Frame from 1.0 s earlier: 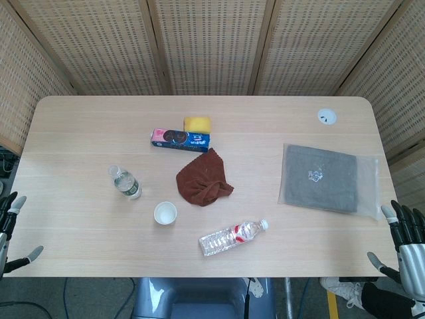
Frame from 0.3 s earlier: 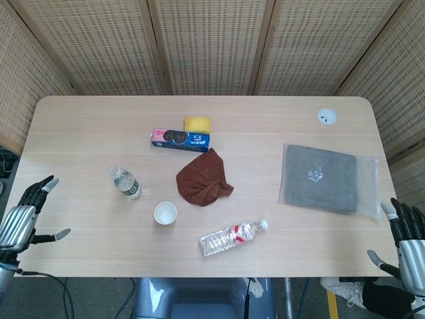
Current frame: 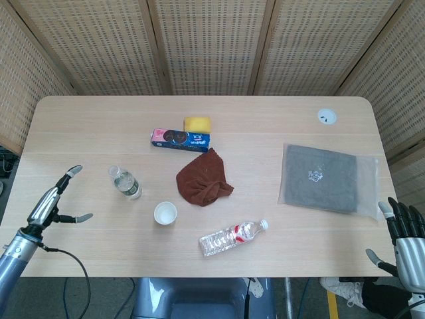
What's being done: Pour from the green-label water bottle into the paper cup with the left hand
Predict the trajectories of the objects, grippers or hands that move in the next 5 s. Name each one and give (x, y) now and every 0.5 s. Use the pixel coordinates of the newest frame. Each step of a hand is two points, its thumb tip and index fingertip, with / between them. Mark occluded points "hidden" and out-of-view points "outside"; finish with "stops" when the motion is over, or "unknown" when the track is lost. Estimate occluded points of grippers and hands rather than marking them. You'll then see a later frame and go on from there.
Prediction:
green-label water bottle: (126, 183) (126, 183) (126, 183) (126, 183) (126, 179) (122, 176) (115, 180) (114, 188) (119, 193) (124, 195) (123, 192)
left robot hand: (92, 215)/(81, 166) (114, 203)/(103, 161) (130, 196)/(120, 157) (140, 193)/(129, 155) (140, 186)/(133, 161) (133, 182)/(134, 169) (121, 189)/(126, 172) (112, 200)/(122, 176) (114, 204)/(126, 182) (120, 204)/(131, 185) (120, 202)/(131, 183)

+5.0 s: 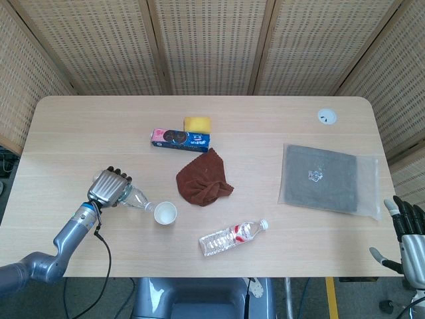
green-label water bottle: (123, 192) (124, 191) (126, 189) (126, 189) (128, 186) (123, 174) (119, 168) (125, 175) (128, 180) (126, 184) (126, 184)
left robot hand: (120, 202)/(131, 183) (122, 200)/(133, 182) (124, 199)/(135, 181) (124, 198)/(134, 180) (126, 196)/(134, 176) (132, 184)/(135, 166) (131, 175)/(132, 163) (137, 181)/(138, 166) (140, 187)/(137, 163) (138, 190)/(128, 158) (133, 195)/(122, 160)

